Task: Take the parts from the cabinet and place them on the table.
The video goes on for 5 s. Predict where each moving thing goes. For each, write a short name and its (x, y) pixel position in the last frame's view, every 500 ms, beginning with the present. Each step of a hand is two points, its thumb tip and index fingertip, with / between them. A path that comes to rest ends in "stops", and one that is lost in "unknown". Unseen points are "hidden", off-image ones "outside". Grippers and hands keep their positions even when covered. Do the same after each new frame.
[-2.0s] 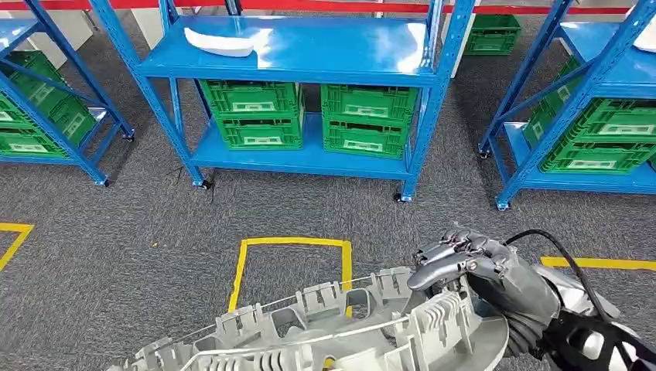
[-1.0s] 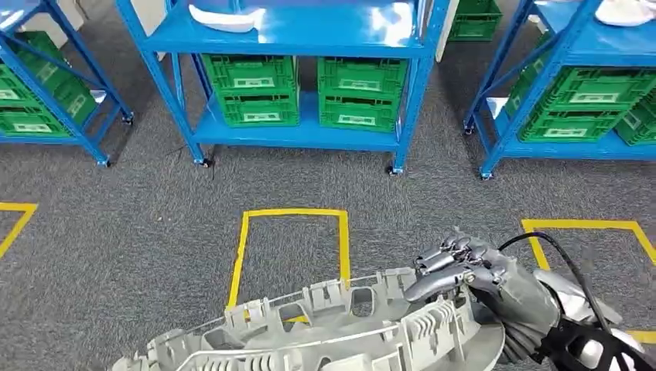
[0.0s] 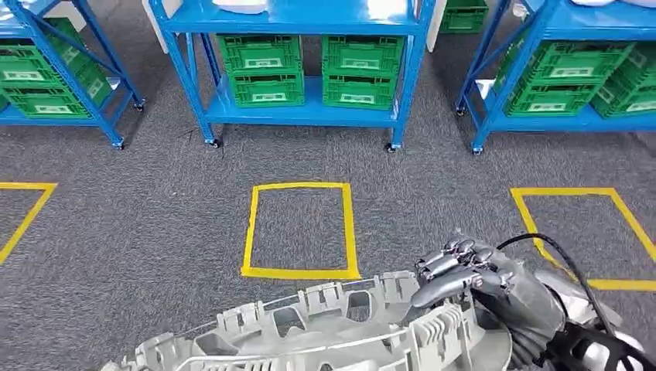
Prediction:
gray plastic hubcap: (311, 349) (309, 353) (307, 351) (306, 350) (303, 348) (296, 345) (297, 344) (297, 345) (296, 348) (293, 350) (289, 350)
right robot hand: (412, 301)/(420, 275) (412, 306)/(419, 281) (409, 302)/(416, 276) (405, 299)/(413, 271) (398, 298)/(408, 270) (388, 304)/(402, 275) (378, 305)/(395, 278) (368, 304)/(387, 278) (361, 302)/(380, 277) (356, 303)/(374, 278) (353, 306)/(371, 281)

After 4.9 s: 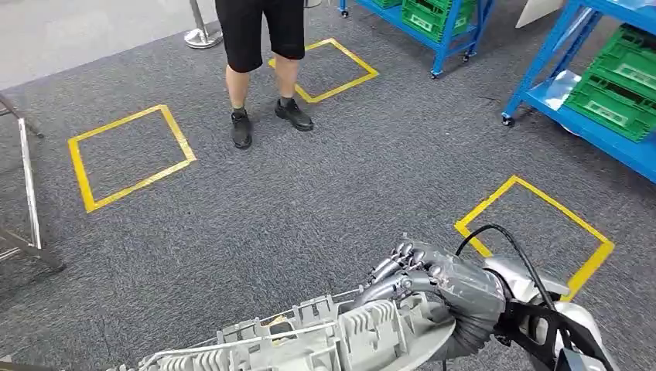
right robot hand: (354, 305)/(371, 281) (353, 306)/(369, 283) (355, 307)/(372, 284) (365, 311)/(382, 286) (374, 315)/(391, 290) (378, 315)/(393, 289) (380, 311)/(393, 286) (378, 306)/(390, 283) (379, 305)/(390, 282) (372, 304)/(384, 280) (369, 305)/(382, 281)

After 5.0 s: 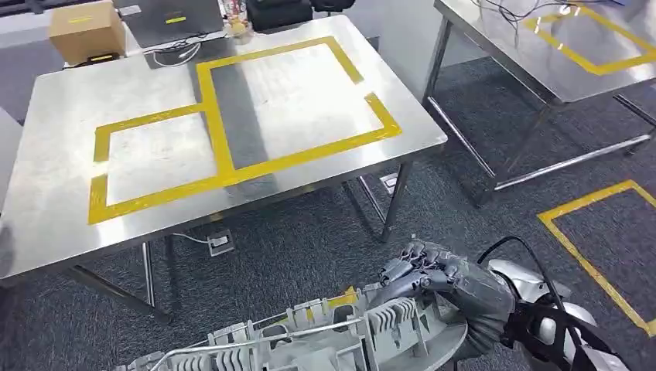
gray plastic hubcap: (294, 347) (289, 347) (288, 347) (290, 346) (299, 343) (308, 341) (308, 340) (305, 339) (300, 334) (377, 247) (465, 205)
right robot hand: (369, 305)/(382, 281) (366, 306)/(380, 282) (364, 307)/(380, 282) (370, 302)/(384, 276) (377, 297)/(391, 271) (378, 293)/(392, 266) (379, 294)/(392, 267) (377, 293)/(391, 267) (374, 288)/(393, 261) (425, 216)/(452, 210) (490, 188)/(516, 195)

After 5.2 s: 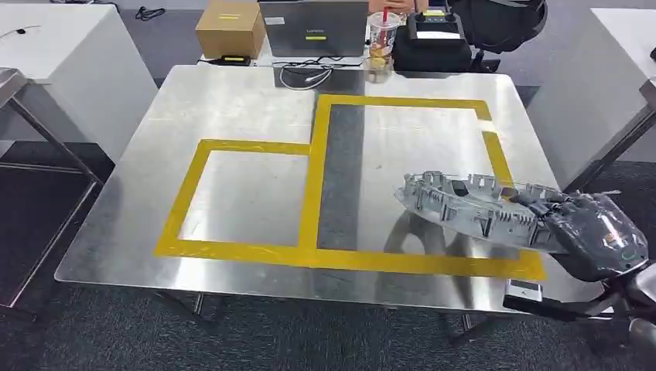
gray plastic hubcap: (488, 213) (444, 197) (400, 182) (382, 172) (403, 173) (417, 174) (423, 177) (429, 180) (427, 168) (419, 146) (412, 123)
right robot hand: (510, 199)/(533, 206) (461, 195)/(481, 200) (412, 191)/(428, 194) (391, 191)/(405, 192) (411, 196)/(425, 195) (423, 199)/(438, 197) outside outside outside outside outside

